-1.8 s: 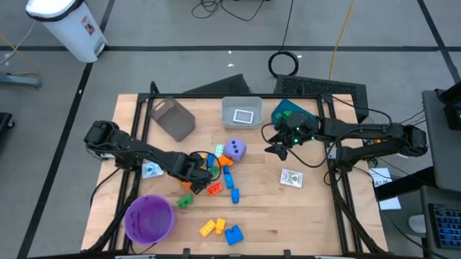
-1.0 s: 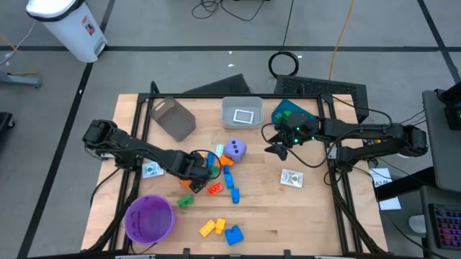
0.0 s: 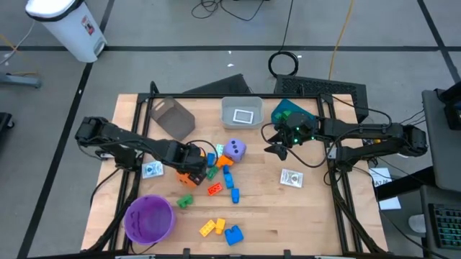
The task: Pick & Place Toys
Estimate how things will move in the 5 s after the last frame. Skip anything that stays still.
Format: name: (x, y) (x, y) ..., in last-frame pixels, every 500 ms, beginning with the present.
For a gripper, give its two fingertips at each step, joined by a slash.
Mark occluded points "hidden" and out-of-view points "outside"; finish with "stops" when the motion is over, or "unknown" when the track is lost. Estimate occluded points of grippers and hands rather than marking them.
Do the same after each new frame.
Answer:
orange die: (187, 177) (187, 176) (194, 172) (194, 138) (178, 106) (175, 104) (171, 106) (169, 110) stops
robot's left gripper: (185, 167)/(193, 173) (187, 169)/(191, 172) (195, 165)/(198, 167) (189, 132)/(193, 133) (171, 103)/(175, 102) (169, 101)/(173, 99) (164, 104)/(167, 102) (162, 109)/(165, 107) (161, 111)/(164, 109) (160, 108)/(165, 104) (167, 105)/(173, 100)

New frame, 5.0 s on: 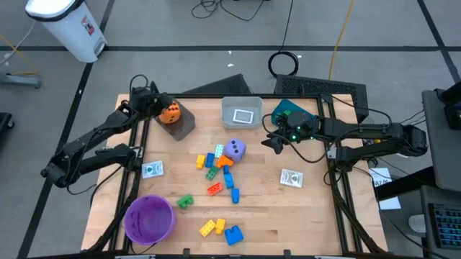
yellow block: (201, 161) (201, 161) (201, 161) (201, 161) (201, 161) (201, 161) (201, 161) hidden hidden (196, 167) (194, 168)
robot's left gripper: (167, 105)/(173, 100) (181, 96)/(182, 94) (194, 119)/(191, 123) (199, 147)/(198, 153) (192, 159)/(198, 168) (199, 154)/(201, 165) (199, 149)/(202, 158) (202, 155)/(204, 163) (201, 161)/(202, 167) (201, 157)/(203, 160) (197, 160)/(199, 162)

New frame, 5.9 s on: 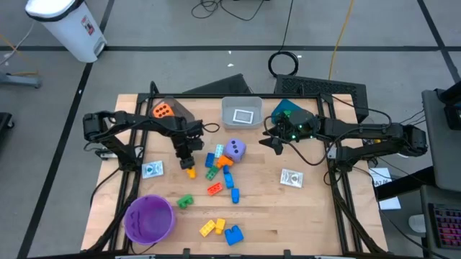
yellow block: (191, 171) (192, 174) (196, 174) (212, 162) (234, 144) (242, 137) (243, 137) (248, 134) (266, 122) (282, 113) (285, 114)
robot's left gripper: (188, 168)/(189, 171) (189, 171)/(189, 172) (192, 174)/(192, 174) (209, 165)/(209, 165) (232, 140)/(232, 140) (238, 140)/(238, 140) (240, 138)/(240, 138) (241, 137)/(241, 138) (241, 121)/(242, 127) (250, 102)/(250, 110) (250, 101)/(251, 109)
robot's right gripper: (259, 142)/(262, 134) (259, 142)/(262, 135) (259, 142)/(262, 134) (259, 141)/(262, 134) (253, 141)/(253, 132) (245, 143)/(246, 134) (243, 142)/(244, 134) (243, 143)/(243, 139) (251, 134)/(252, 131) (285, 117)/(288, 114) (284, 119)/(288, 117)

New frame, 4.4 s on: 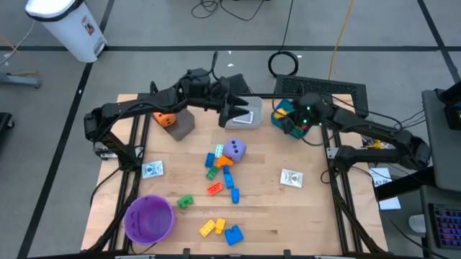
blue block: (210, 160) (210, 160) (210, 160) (210, 160) (210, 160) (210, 160) (210, 160) (210, 160) (209, 160) (224, 148) (236, 135)
robot's left gripper: (249, 104)/(249, 112) (250, 101)/(251, 109) (249, 107)/(250, 115) (246, 118)/(247, 125) (221, 147)/(226, 153) (203, 155)/(212, 156) (206, 152)/(214, 154) (205, 158)/(214, 160) (206, 159)/(212, 161) (220, 149)/(225, 152) (236, 133)/(240, 138)
robot's right gripper: (280, 118)/(284, 116) (284, 119)/(288, 116) (283, 121)/(290, 117) (273, 119)/(280, 115) (262, 133)/(266, 126) (261, 136)/(265, 129) (261, 136)/(265, 129) (261, 136)/(265, 128) (261, 135)/(265, 128) (260, 133)/(264, 127) (252, 130)/(256, 131)

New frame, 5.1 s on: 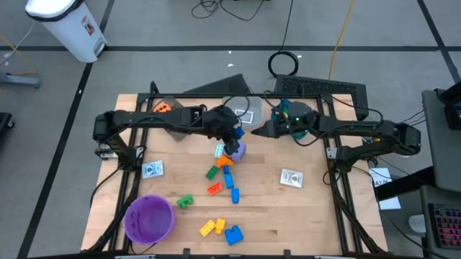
blue block: (238, 133) (241, 133) (242, 134) (242, 134) (243, 130) (267, 114) (283, 109) stops
robot's left gripper: (237, 132)/(240, 138) (241, 131)/(243, 138) (243, 131)/(245, 138) (243, 131)/(245, 139) (241, 124)/(245, 137) (224, 95)/(230, 108) (227, 93)/(233, 106) (228, 95)/(234, 107) (227, 96)/(233, 108) (226, 107)/(231, 119) (214, 152)/(218, 163)
robot's right gripper: (251, 132)/(255, 134) (245, 130)/(248, 132) (243, 132)/(245, 134) (243, 133)/(244, 134) (244, 130)/(244, 131) (267, 112)/(268, 112) (292, 109)/(295, 108) (284, 109)/(287, 109) (282, 109)/(289, 108) (273, 109)/(279, 108) (265, 123)/(270, 119)

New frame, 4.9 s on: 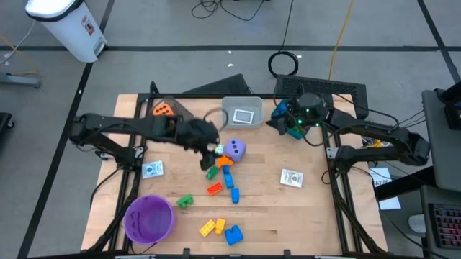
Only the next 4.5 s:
green block: (212, 173) hidden hidden hidden hidden hidden (230, 130) (231, 133) (230, 137) (231, 138)
robot's left gripper: (219, 144)/(223, 156) (204, 165)/(211, 172) (207, 170)/(215, 176) (205, 167)/(213, 175) (203, 167)/(209, 173) (210, 167)/(214, 171) (228, 135)/(231, 142) (228, 130)/(230, 137) (229, 133)/(231, 140) (230, 132)/(232, 141)
robot's right gripper: (266, 122)/(271, 118) (265, 125)/(270, 120) (265, 125)/(270, 120) (265, 125)/(270, 120) (265, 124)/(271, 119) (265, 123)/(270, 119) (255, 126)/(257, 127) (240, 133)/(242, 135) (235, 134)/(236, 137) (235, 135)/(236, 136)

